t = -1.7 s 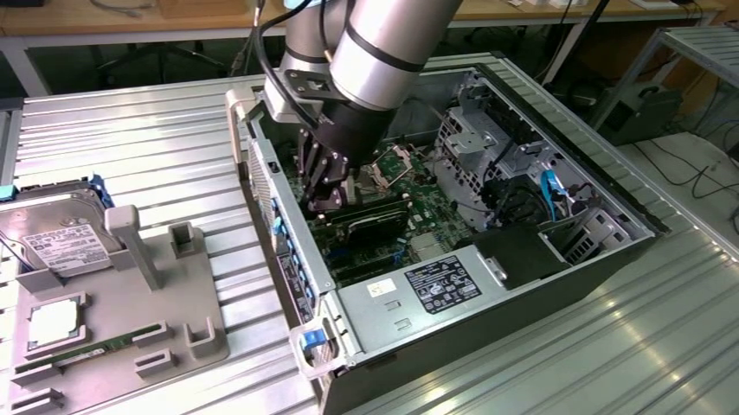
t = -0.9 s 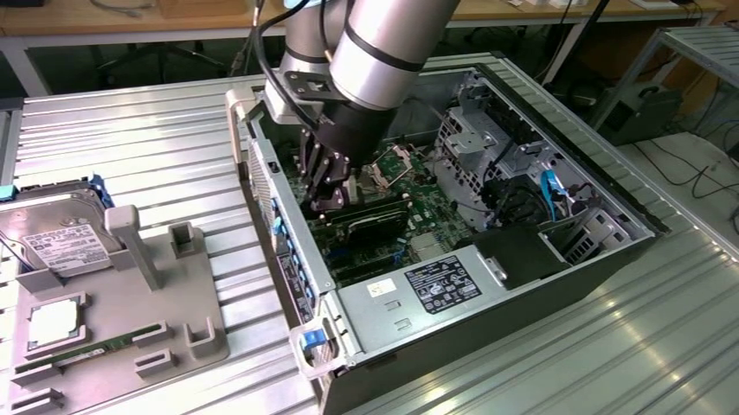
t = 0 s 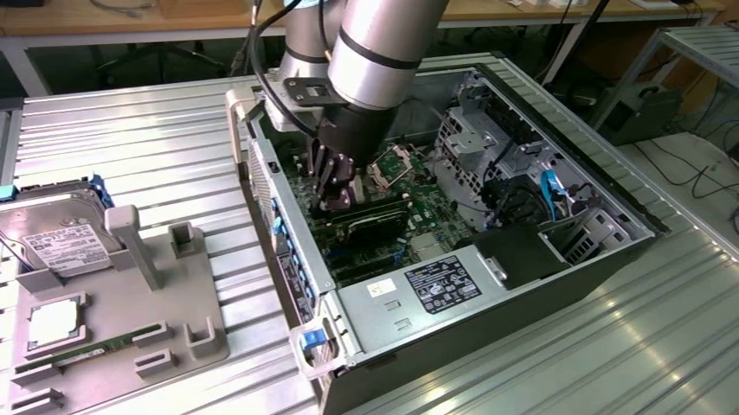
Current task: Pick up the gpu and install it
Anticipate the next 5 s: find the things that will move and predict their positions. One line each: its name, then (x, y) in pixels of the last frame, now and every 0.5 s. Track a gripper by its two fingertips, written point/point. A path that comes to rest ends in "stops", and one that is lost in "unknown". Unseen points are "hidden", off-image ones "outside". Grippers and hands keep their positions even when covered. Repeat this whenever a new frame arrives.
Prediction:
gripper: (320, 214)/(320, 214) (325, 213)/(325, 214) (330, 212)/(330, 213) (333, 214)/(333, 215) (336, 215)/(336, 216) (334, 218)/(334, 218) (334, 219)/(334, 220) stops

